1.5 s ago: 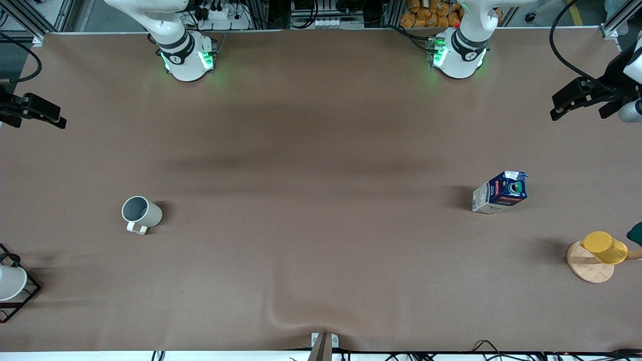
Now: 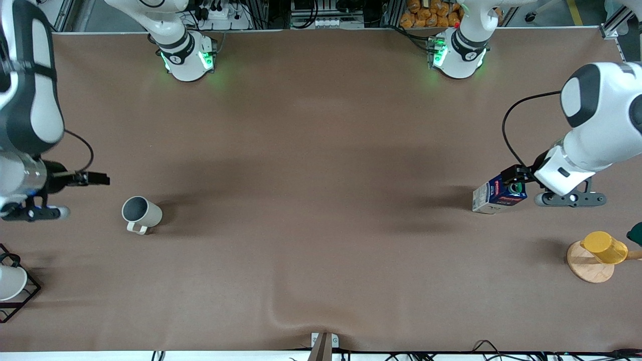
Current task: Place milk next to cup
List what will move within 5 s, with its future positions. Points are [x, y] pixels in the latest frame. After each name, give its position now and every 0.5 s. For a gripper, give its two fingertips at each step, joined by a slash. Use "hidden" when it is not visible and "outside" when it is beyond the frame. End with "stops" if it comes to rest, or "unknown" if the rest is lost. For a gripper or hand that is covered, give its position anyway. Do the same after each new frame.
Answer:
grey mug: [141, 214] [141, 214] [141, 214] [144, 214] [152, 216] [205, 219] [267, 201] [287, 191] [293, 188] [298, 185] [299, 185]
blue and white milk carton: [500, 193] [500, 193] [500, 193] [500, 193] [500, 193] [500, 193] [498, 192] [477, 185] [427, 177] [376, 169] [348, 157]
robot's left gripper: [505, 184]/[539, 185] [497, 186]/[529, 186] [496, 189]/[527, 191] [499, 189]/[530, 191] [499, 188]/[525, 190] [502, 188]/[521, 190] [504, 185]/[524, 186] [488, 178]/[508, 180] [439, 170]/[459, 168] [377, 155]/[396, 151] [329, 135]/[347, 131]
robot's right gripper: [75, 183]/[108, 181] [89, 210]/[118, 205] [110, 215]/[136, 210] [127, 213]/[139, 211] [136, 217]/[137, 217] [195, 222]/[196, 222] [260, 197]/[261, 197] [279, 189]/[281, 188] [278, 185]/[294, 184] [223, 191]/[253, 192] [150, 193]/[182, 190]

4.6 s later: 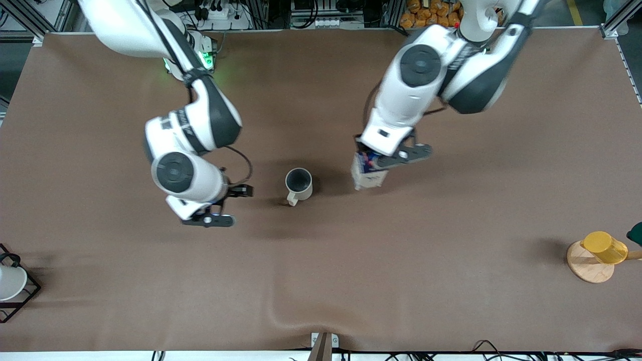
blue and white milk carton: [369, 167] [344, 155] [319, 143] [313, 144] [306, 144] [300, 144] stops
robot's left gripper: [365, 152]/[384, 147] [327, 134]/[345, 130] [309, 126]/[326, 124] [299, 129]/[316, 128] [294, 130]/[311, 130] [290, 133]/[314, 131] [288, 138]/[319, 133] [376, 153]/[411, 139] [481, 162]/[520, 150] [538, 145]/[583, 139] [559, 128]/[605, 123]
robot's right gripper: [213, 192]/[244, 193] [141, 189]/[173, 187] [82, 166]/[116, 161] [48, 141]/[86, 137] [35, 138]/[74, 135] [35, 138]/[74, 135] [44, 140]/[84, 136] [43, 140]/[83, 136] [37, 140]/[78, 136] [33, 139]/[75, 136] [30, 140]/[73, 137]

